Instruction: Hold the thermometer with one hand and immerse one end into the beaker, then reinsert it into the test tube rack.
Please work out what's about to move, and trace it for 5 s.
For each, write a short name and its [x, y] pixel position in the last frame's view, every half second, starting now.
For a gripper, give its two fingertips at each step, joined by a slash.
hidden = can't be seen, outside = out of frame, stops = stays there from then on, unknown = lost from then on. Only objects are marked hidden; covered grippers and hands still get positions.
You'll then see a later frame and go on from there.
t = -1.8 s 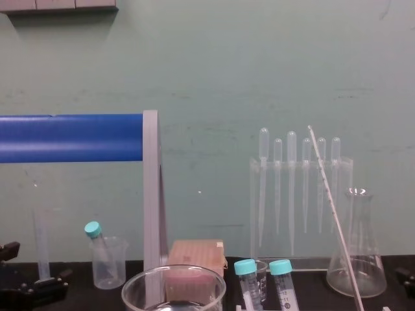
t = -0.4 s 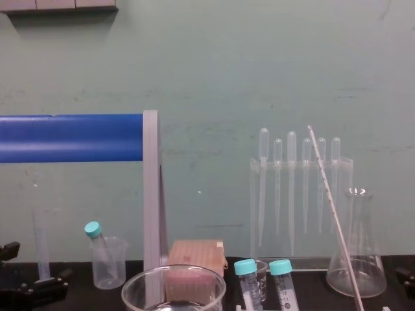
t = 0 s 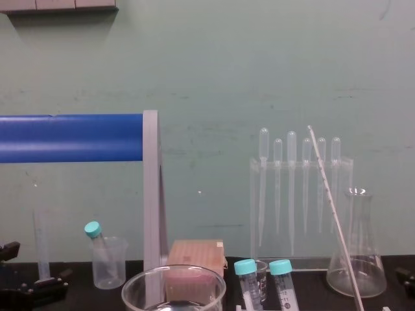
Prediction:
right gripper: [407, 284]/[397, 273] [414, 246]/[405, 238] [394, 139]/[380, 132] [333, 148]/[329, 147] [312, 157]/[314, 158] [297, 167]/[303, 168] [289, 171]/[296, 171] [286, 171]/[294, 172] [287, 172]/[294, 173] [294, 174]/[300, 175] [306, 177]/[309, 178]

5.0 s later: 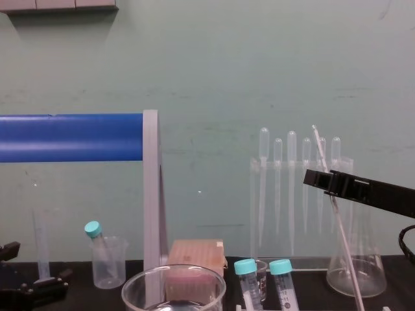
glass thermometer: [345, 245] [344, 220] [343, 195] [340, 146] [292, 88] [226, 84] [192, 112] [167, 146] [159, 173] [156, 190] [157, 194]
right gripper: [306, 177]/[309, 178] [307, 149]/[310, 150] [309, 121]/[311, 122] [311, 64]/[313, 66] [271, 9]/[273, 9] [203, 0]/[206, 0] [165, 26]/[168, 26] [135, 58]/[138, 59] [124, 92]/[127, 92] [120, 114]/[124, 113] [120, 119]/[124, 117]

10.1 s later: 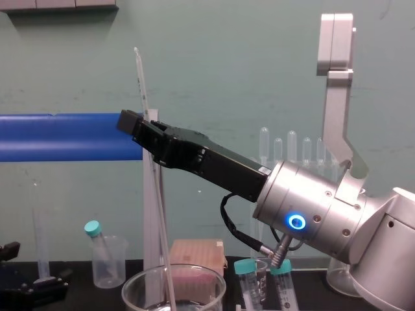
glass thermometer: [157, 196] [157, 196] [153, 193] [143, 142] [183, 75] [280, 69] [343, 117] [376, 156] [365, 181] [353, 206] [354, 221]
right gripper: [121, 121]/[124, 119] [121, 121]/[124, 119] [115, 119]/[119, 117] [106, 50]/[110, 50] [130, 0]/[134, 0] outside outside [344, 67]/[343, 65] [331, 99]/[331, 97] [318, 132]/[320, 129] [320, 146]/[321, 144]

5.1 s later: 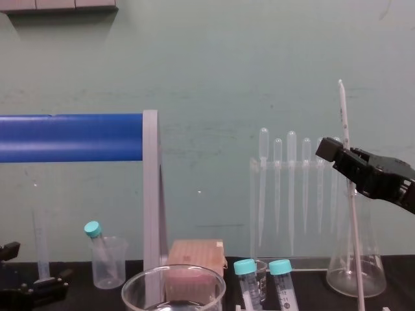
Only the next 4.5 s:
glass thermometer: [354, 224] [352, 232] [347, 236] [324, 247] [326, 247] [329, 248] stops
right gripper: [320, 149]/[322, 146] [316, 158]/[318, 156] [314, 160]/[318, 157] [308, 159]/[322, 155] [333, 159]/[338, 153] [359, 158]/[355, 150] [384, 157]/[372, 147] outside outside outside

